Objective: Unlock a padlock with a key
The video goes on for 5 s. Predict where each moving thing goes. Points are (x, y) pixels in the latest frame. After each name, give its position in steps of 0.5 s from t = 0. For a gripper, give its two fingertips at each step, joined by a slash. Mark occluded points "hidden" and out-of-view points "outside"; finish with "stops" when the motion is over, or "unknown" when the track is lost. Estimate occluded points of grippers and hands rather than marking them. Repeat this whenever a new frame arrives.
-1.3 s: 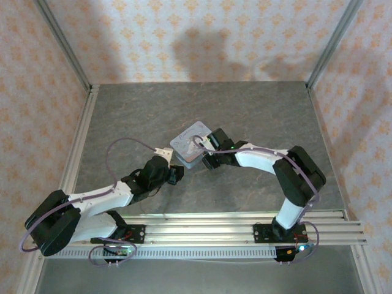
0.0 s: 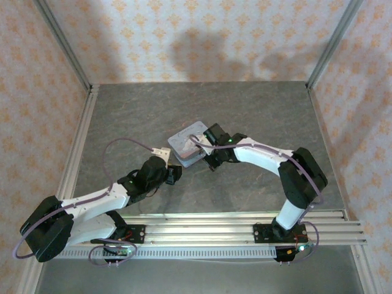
robot's left gripper: (172, 164)/(181, 166) (169, 165)/(178, 167) (166, 163)/(175, 164) (159, 164)/(168, 165) (157, 165)/(166, 166) (153, 165)/(163, 164) (157, 164)/(166, 163) (161, 157)/(169, 155) (153, 154)/(162, 151) (138, 154)/(152, 150) (130, 155)/(147, 152)
robot's right gripper: (207, 162)/(208, 162) (209, 168)/(209, 168) (210, 168)/(210, 167) (204, 175)/(204, 175) (209, 169)/(209, 169) (206, 168)/(206, 168) (204, 165)/(204, 165) (200, 162)/(200, 162) (195, 157)/(195, 156) (191, 156)/(191, 155) (191, 160)/(191, 159)

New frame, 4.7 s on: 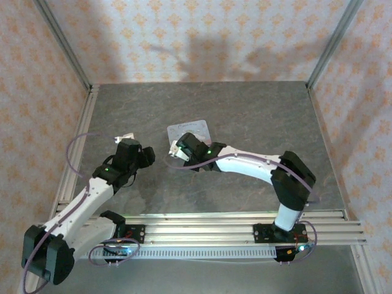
small padlock with key: hidden hidden hidden (215, 172) (202, 181) stops
robot's left gripper: (134, 155)/(150, 151) (135, 158)/(151, 155) (158, 162)/(172, 161) (157, 162)/(173, 160) (150, 162)/(166, 160) (127, 144)/(151, 140) (125, 127)/(148, 128) (120, 138)/(142, 138) (112, 132)/(135, 130) (119, 138)/(140, 137) (120, 137)/(141, 136)
robot's right gripper: (188, 156)/(188, 155) (205, 156)/(205, 155) (226, 164)/(226, 164) (208, 175)/(208, 175) (199, 179)/(208, 177) (222, 140)/(243, 136) (267, 130)/(291, 135) (272, 133)/(295, 139) (272, 131)/(294, 135) (271, 137)/(293, 141) (270, 135)/(291, 139)

